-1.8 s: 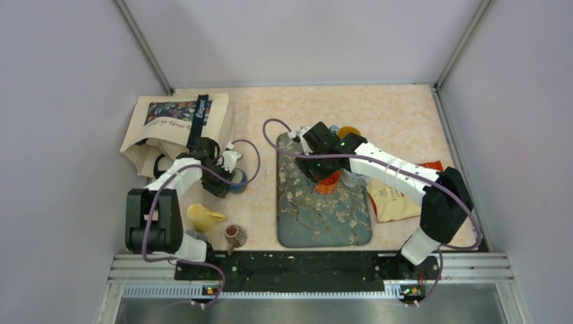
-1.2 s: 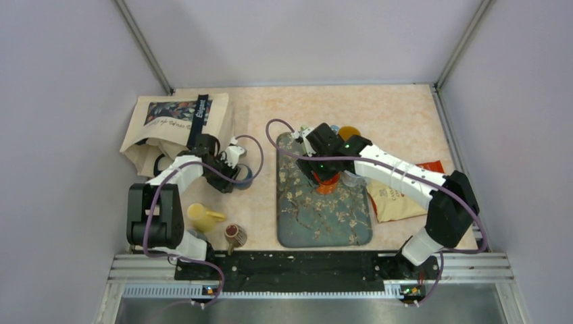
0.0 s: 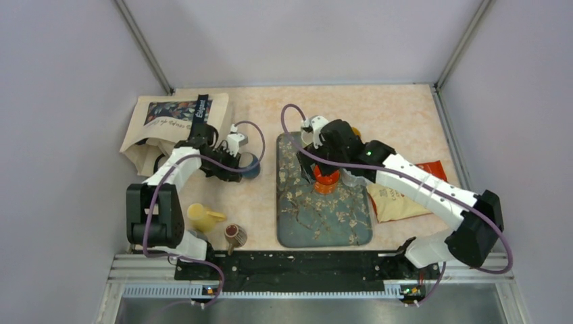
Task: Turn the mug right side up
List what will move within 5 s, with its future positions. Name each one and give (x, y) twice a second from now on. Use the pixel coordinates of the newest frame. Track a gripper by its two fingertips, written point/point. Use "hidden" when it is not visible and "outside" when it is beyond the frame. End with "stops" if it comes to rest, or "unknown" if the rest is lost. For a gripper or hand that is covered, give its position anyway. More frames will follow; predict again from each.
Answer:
dark blue mug: (249, 166) (257, 132) (274, 132) (288, 135) hidden (336, 201) (345, 208) (355, 214) stops
small brown mug: (235, 235) (235, 235) (235, 235) (235, 235) (235, 235) (235, 235) (235, 235) (235, 235) (234, 218) (240, 205) (242, 207)
robot's left gripper: (238, 178)/(240, 179) (250, 149)/(252, 150) (268, 153)/(269, 155) (261, 156)/(268, 169) (234, 170)/(246, 185) (230, 194)/(240, 209) (232, 210)/(236, 233) (233, 217)/(234, 241) (233, 198)/(237, 220) (244, 176)/(253, 197) (252, 195)/(246, 214)
robot's right gripper: (303, 175)/(323, 160) (276, 159)/(294, 152) (264, 144)/(269, 138) (274, 143)/(275, 141) (301, 188)/(303, 186) (340, 223)/(343, 222) (340, 221)/(346, 219) (335, 216)/(348, 211) (335, 214)/(347, 208) (335, 212)/(348, 206) (339, 206)/(353, 201)

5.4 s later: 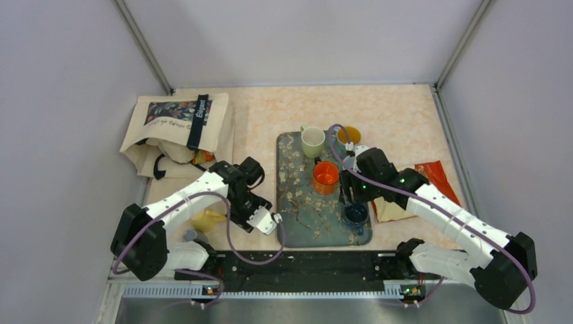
small brown mug: hidden hidden hidden (253, 173) (269, 162) (273, 161) hidden hidden hidden hidden (325, 217)
robot's left gripper: (254, 211)/(243, 224) (249, 207)/(242, 215) (243, 203)/(242, 204) (265, 167)/(265, 168) (283, 147)/(284, 148) (289, 147)/(290, 148) (267, 133)/(278, 145) (220, 157)/(237, 173) (200, 180)/(213, 198) (200, 184)/(211, 203) (212, 200)/(217, 221)
robot's right gripper: (341, 199)/(357, 194) (338, 201)/(354, 195) (337, 200)/(353, 194) (324, 193)/(344, 183) (286, 181)/(300, 168) (273, 175)/(279, 166) (279, 167)/(280, 165) (306, 213)/(307, 211) (321, 224)/(322, 222) (319, 226)/(323, 221) (312, 223)/(325, 207)

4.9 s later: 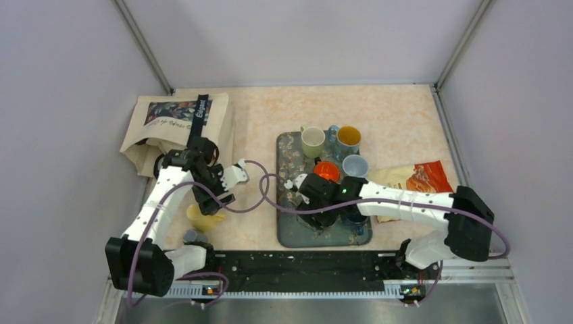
yellow mug: (203, 217) (203, 217) (206, 211) (231, 180) (251, 167) (269, 154) (283, 155) (296, 170) stops
robot's left gripper: (207, 194)/(214, 213) (216, 209)/(217, 228) (216, 211)/(216, 213) (243, 166)/(244, 169) (265, 138)/(266, 140) (276, 140)/(277, 141) (245, 125)/(261, 138) (187, 159)/(211, 173) (171, 190)/(194, 202) (178, 205)/(199, 217) (147, 215)/(165, 223)
robot's right gripper: (314, 228)/(326, 214) (318, 218)/(333, 202) (319, 217)/(335, 201) (294, 207)/(313, 188) (279, 173)/(294, 162) (269, 165)/(274, 160) (282, 164)/(282, 163) (289, 176)/(290, 175) (286, 177)/(289, 174) (280, 179)/(291, 170) (274, 167)/(290, 151)

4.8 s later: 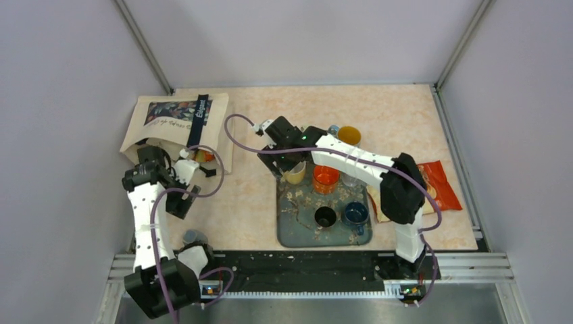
small grey-blue mug: (195, 239) (195, 239) (203, 240) (213, 243) (214, 243) (214, 242) (213, 238) (213, 234) (212, 230) (220, 213) (240, 182)
robot's left gripper: (161, 205)/(184, 216) (153, 237)/(169, 245) (176, 236)/(186, 244) (203, 215)/(211, 224) (235, 183)/(238, 206) (238, 231)/(226, 252) (235, 233)/(222, 252) (230, 216)/(224, 234) (226, 226)/(225, 233) (232, 210)/(232, 213) (248, 172)/(250, 174)
robot's right gripper: (275, 174)/(290, 161) (279, 165)/(296, 149) (286, 164)/(305, 148) (298, 168)/(318, 152) (304, 172)/(325, 156) (304, 175)/(325, 158) (305, 179)/(325, 162) (304, 182)/(324, 165) (306, 183)/(325, 166) (310, 175)/(333, 158) (288, 185)/(306, 168)

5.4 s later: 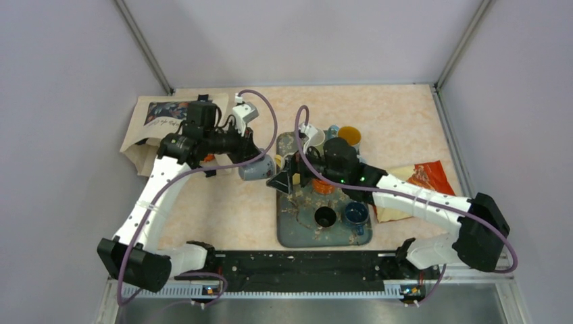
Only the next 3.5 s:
small grey-blue mug: (257, 167) (263, 168) (272, 171) (281, 178) hidden (297, 209) stops
robot's left gripper: (262, 154)/(263, 156) (271, 152)/(272, 154) (274, 151)/(276, 156) (239, 145)/(255, 159) (201, 164)/(222, 171) (200, 165)/(222, 172) (199, 150)/(223, 156) (203, 151)/(227, 153)
robot's right gripper: (267, 182)/(282, 168) (262, 179)/(266, 173) (269, 177)/(270, 175) (280, 194)/(282, 192) (292, 218)/(294, 216) (282, 217)/(297, 199) (330, 132)/(356, 125) (401, 146)/(426, 155)

